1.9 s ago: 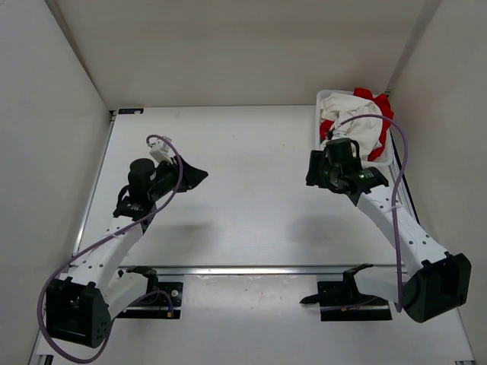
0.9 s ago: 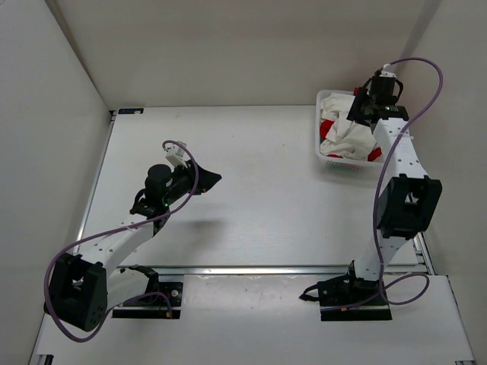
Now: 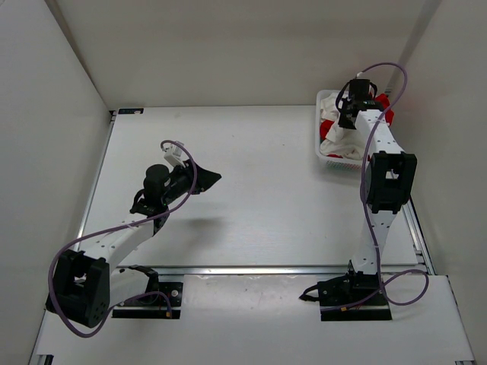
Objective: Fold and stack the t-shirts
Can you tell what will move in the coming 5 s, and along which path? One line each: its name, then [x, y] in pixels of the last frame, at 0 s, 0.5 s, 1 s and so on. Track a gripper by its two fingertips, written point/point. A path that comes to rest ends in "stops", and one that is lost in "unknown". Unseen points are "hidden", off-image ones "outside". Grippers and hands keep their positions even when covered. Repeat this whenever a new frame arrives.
white t-shirt: [351, 126] [351, 126] [351, 126] [350, 109] [316, 123] [269, 215] [264, 228] stops
robot's left gripper: [216, 176]/[221, 175] [215, 177]/[220, 176] [215, 177]/[220, 176] [210, 177]/[214, 175] [204, 176]/[209, 174] [222, 179]/[231, 179] [233, 187]/[248, 191] [224, 207]/[241, 216] [233, 213]/[241, 219] [237, 211]/[239, 213] [233, 216]/[243, 223]
robot's right gripper: [346, 125]/[346, 125] [345, 125]/[350, 126] [341, 120]/[341, 120] [345, 78]/[345, 78] [352, 17]/[352, 17] [308, 127]/[308, 127] [306, 130]/[315, 131] [275, 238]/[280, 237] [275, 243]/[283, 242] [278, 241]/[278, 241] [304, 218]/[304, 218]

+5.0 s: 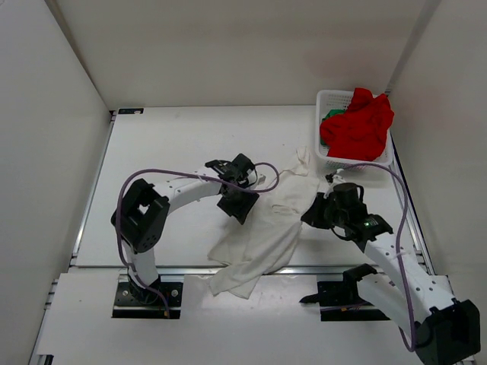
white t-shirt: [266, 227] [267, 227] [268, 226] [268, 226] [269, 226] [252, 199] [244, 181] [246, 176] [247, 177] [247, 177] [242, 179]
robot's left gripper: [232, 215]/[244, 223] [228, 201]/[228, 201] [230, 204]/[245, 216] [236, 215]/[241, 220] [241, 221]/[243, 222] [220, 182]/[220, 182] [184, 150]/[185, 150] [184, 175]/[198, 170] [187, 210]/[200, 201] [194, 193]/[194, 193] [172, 131]/[172, 131]
robot's right gripper: [302, 218]/[302, 218] [307, 221]/[307, 221] [309, 209]/[309, 209] [311, 210]/[311, 210] [311, 209]/[311, 209] [308, 206]/[308, 206] [314, 164]/[314, 164] [314, 153]/[314, 153] [309, 173]/[309, 173] [306, 173]/[306, 173] [314, 150]/[314, 150]

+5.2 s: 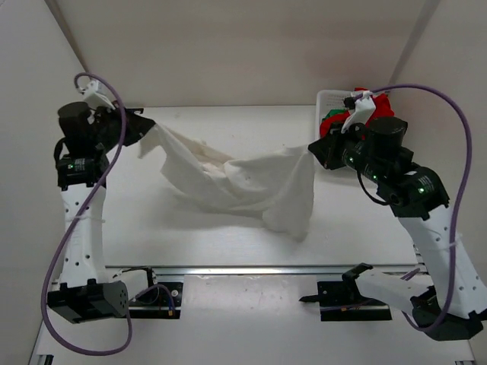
white t-shirt: [240, 179] [237, 205] [237, 200] [237, 200] [237, 200] [238, 200] [239, 199] [239, 199] [240, 199] [253, 178] [258, 158]
robot's left gripper: [153, 121]/[153, 121] [164, 134]/[164, 134] [165, 140]/[175, 133] [159, 199]/[163, 195] [153, 220]/[161, 213] [157, 211]/[159, 210] [159, 200]/[159, 200] [170, 194]/[170, 194] [172, 192]/[172, 192] [171, 143]/[171, 143] [94, 81]/[94, 81]
robot's right gripper: [310, 146]/[310, 146] [317, 142]/[317, 142] [296, 129]/[305, 131] [284, 206]/[290, 205] [281, 219]/[287, 218] [285, 218]/[290, 218] [310, 224]/[316, 226] [321, 234]/[328, 237] [318, 236]/[319, 237] [327, 163]/[327, 163] [341, 81]/[341, 81]

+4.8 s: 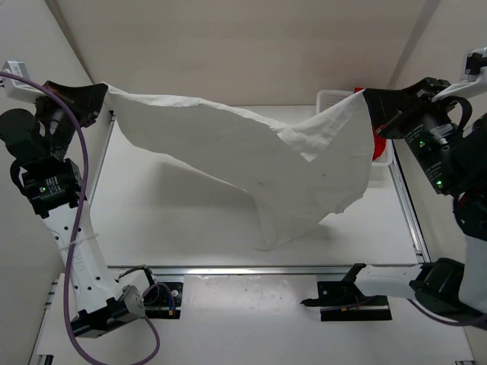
white t-shirt: [266, 154] [248, 163] [229, 172] [228, 135] [232, 137] [232, 168] [231, 166] [229, 161] stops
robot's left gripper: [102, 83]/[102, 83] [139, 108]/[139, 108] [159, 112]/[159, 112] [94, 45]/[94, 45] [127, 162]/[127, 162] [145, 212]/[145, 212] [144, 198]/[144, 198] [142, 195]/[142, 195] [132, 185]/[136, 177] [140, 212]/[146, 202] [149, 215]/[153, 206]
robot's right gripper: [358, 88]/[358, 88] [304, 70]/[304, 70] [298, 74]/[298, 74] outside [322, 168]/[322, 168] [308, 228]/[308, 228] [316, 188]/[316, 188] [305, 144]/[305, 144] [295, 126]/[300, 127] [301, 172]/[301, 172] [314, 187]/[321, 191]

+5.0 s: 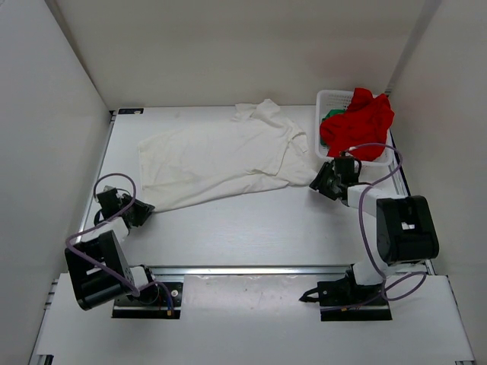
white t-shirt: [228, 158] [228, 158] [234, 169] [240, 182] [240, 182] [240, 182] [240, 182] [240, 182] [240, 183] [238, 185] [237, 186]
robot's left gripper: [150, 213]/[153, 207] [151, 205]/[151, 205] [148, 212]/[148, 212] [143, 234]/[151, 221] [186, 199]/[192, 197] [191, 191]/[196, 189] [176, 190]/[179, 187] [174, 196]/[179, 193] [182, 212]/[186, 212] [163, 223]/[168, 221] [162, 184]/[166, 181]
robot's right gripper: [312, 185]/[319, 189] [313, 180]/[313, 180] [320, 207]/[320, 207] [322, 221]/[329, 225] [295, 214]/[295, 214] [286, 208]/[290, 208] [284, 206]/[284, 206] [263, 171]/[268, 172] [288, 217]/[288, 217] [284, 223]/[284, 223] [278, 203]/[278, 203]

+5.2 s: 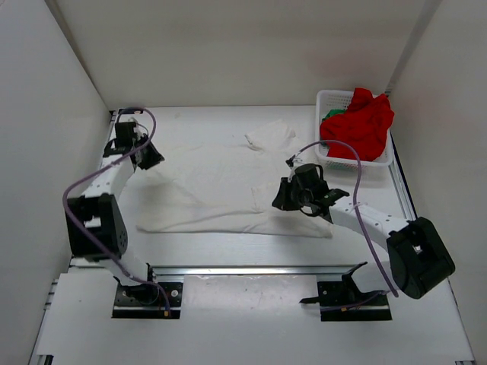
white t-shirt: [237, 186] [237, 186] [237, 186] [237, 186] [237, 186] [237, 186] [237, 186] [237, 186] [236, 193] [234, 201] [233, 202]
robot's left gripper: [158, 161]/[163, 157] [151, 150]/[159, 145] [152, 145]/[159, 141] [155, 145]/[155, 145] [154, 142]/[154, 142] [154, 144]/[154, 144] [156, 143]/[156, 143] [156, 143]/[156, 143] [151, 148]/[151, 148] [142, 167]/[142, 167] [138, 170]/[138, 170]
robot's right gripper: [272, 204]/[272, 204] [265, 213]/[265, 213] [266, 209]/[266, 209] [270, 159]/[277, 159] [281, 116]/[291, 117] [279, 122]/[288, 125] [278, 119]/[282, 122] [281, 121]/[281, 121] [296, 120]/[296, 120] [305, 174]/[305, 174] [317, 192]/[317, 192]

